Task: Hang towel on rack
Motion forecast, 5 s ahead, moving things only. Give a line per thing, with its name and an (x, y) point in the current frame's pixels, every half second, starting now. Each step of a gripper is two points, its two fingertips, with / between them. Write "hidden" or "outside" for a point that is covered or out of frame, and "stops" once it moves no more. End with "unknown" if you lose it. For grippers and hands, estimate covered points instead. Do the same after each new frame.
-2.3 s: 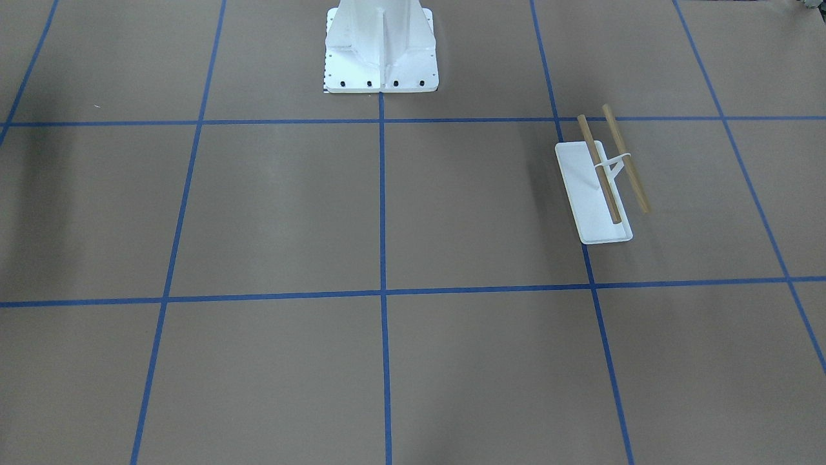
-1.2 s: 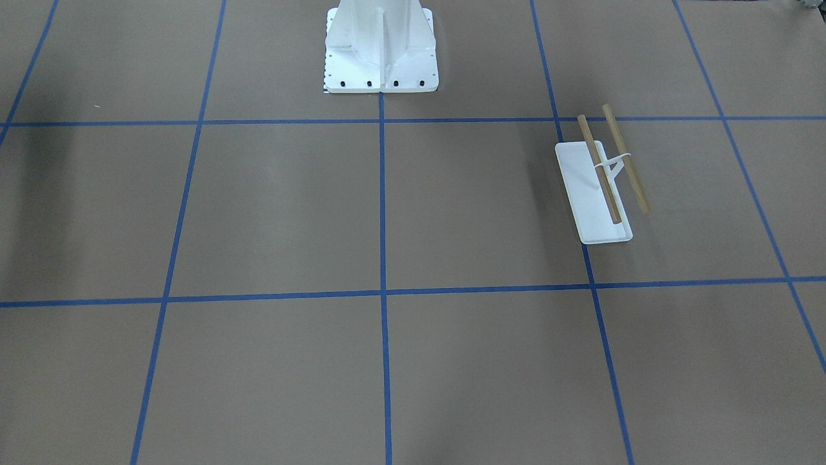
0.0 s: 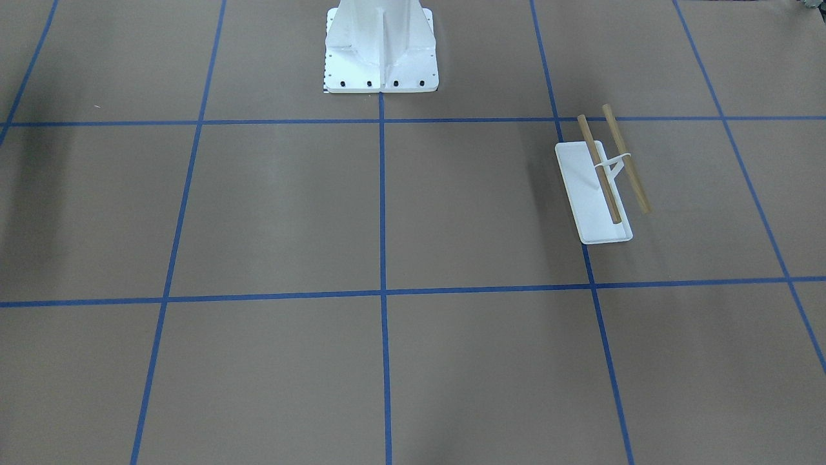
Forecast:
robot's left gripper: outside outside outside outside outside outside outside outside outside outside outside/(803, 167)

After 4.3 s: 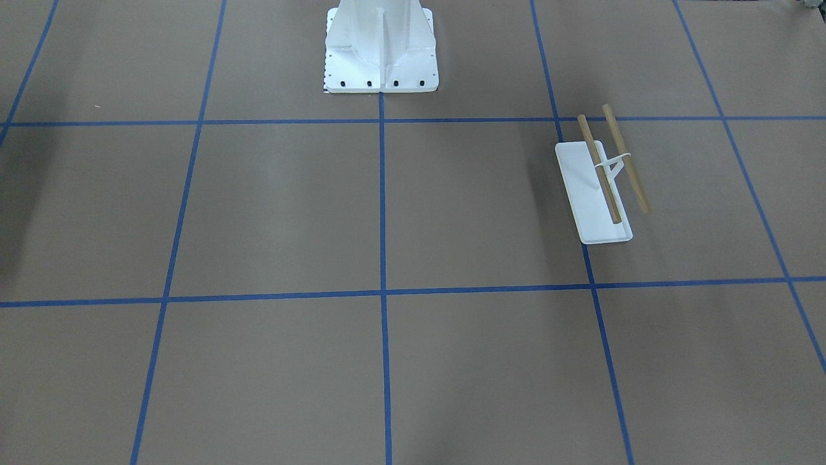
blue and grey towel: hidden hidden hidden (206, 286) (247, 286) (289, 287) (314, 285) (323, 281) (323, 279) (330, 274) (339, 269)
robot's left gripper: outside outside/(821, 160) (769, 203)/(725, 194) (624, 219)/(586, 223) (540, 210)/(518, 236) (481, 210)/(474, 246) (441, 195)/(433, 226) (415, 184)/(407, 215) (416, 215)/(416, 245) (407, 227)/(419, 259) (390, 219)/(403, 253)
robot's right gripper: outside outside (49, 262)/(48, 261) (172, 264)/(171, 264) (223, 262)/(223, 261) (268, 256)/(268, 255) (294, 254)/(294, 253) (300, 251)/(300, 250) (300, 247)/(300, 246) (304, 243)/(304, 242) (319, 237)/(319, 236)

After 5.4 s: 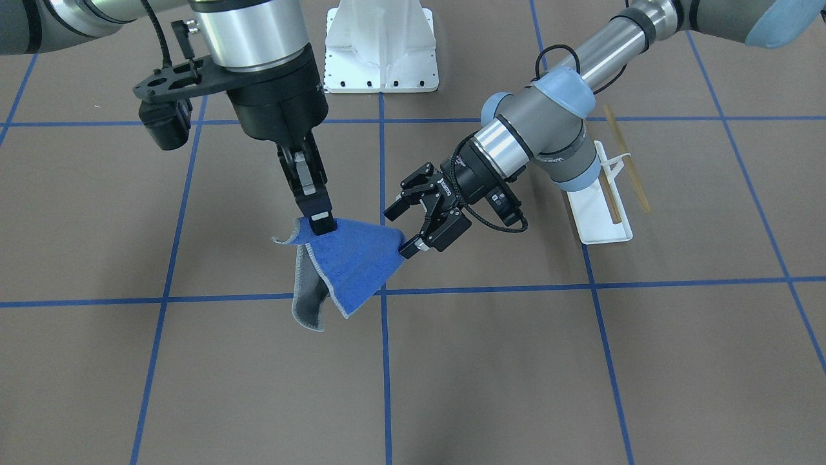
blue and grey towel: (345, 265) (344, 258) (346, 252) (360, 256) (412, 242) (464, 229) (521, 204) (567, 183) (607, 166) (622, 165) (634, 165)
robot's left gripper: (388, 219)/(402, 253) (388, 222)/(403, 255) (389, 241)/(394, 250) (392, 242)/(392, 242) (425, 225)/(425, 225) (476, 217)/(475, 216) (519, 193)/(518, 192) (575, 159)/(574, 158) (625, 150)/(624, 149) (665, 160)/(664, 160) (678, 167)/(676, 166)
robot's right gripper: (325, 232)/(325, 231) (326, 217)/(326, 216) (323, 217)/(322, 216) (308, 214)/(299, 193) (285, 206)/(266, 170) (260, 218)/(230, 187) (227, 220)/(182, 198) (191, 213)/(140, 196) (165, 209)/(111, 195) (155, 211)/(100, 196) (144, 213)/(90, 197)

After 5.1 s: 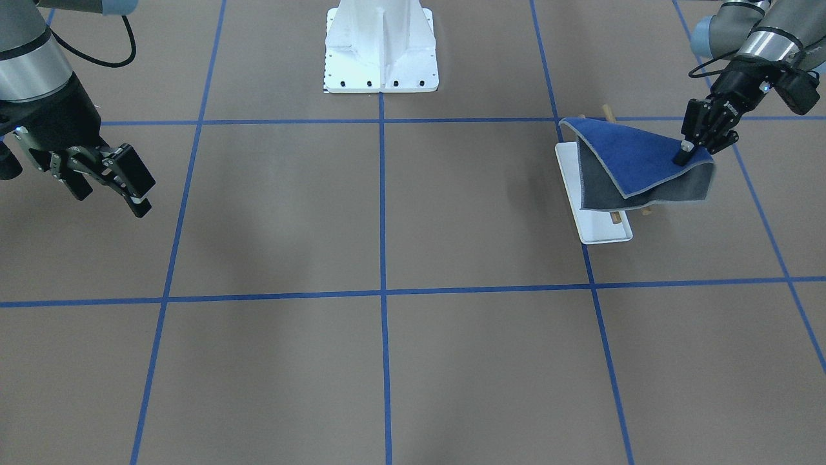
blue and grey towel: (635, 165) (626, 168) (616, 170) stops
robot's left gripper: (679, 168)/(676, 166) (700, 177)/(679, 160) (738, 187)/(709, 171) (800, 197)/(763, 183) outside/(816, 201) outside outside outside outside stops
robot's right gripper: (144, 213)/(89, 197) (142, 213)/(87, 197) (141, 214)/(86, 197) (133, 214)/(78, 198) (91, 213)/(32, 199) (30, 199)/outside outside outside outside outside outside

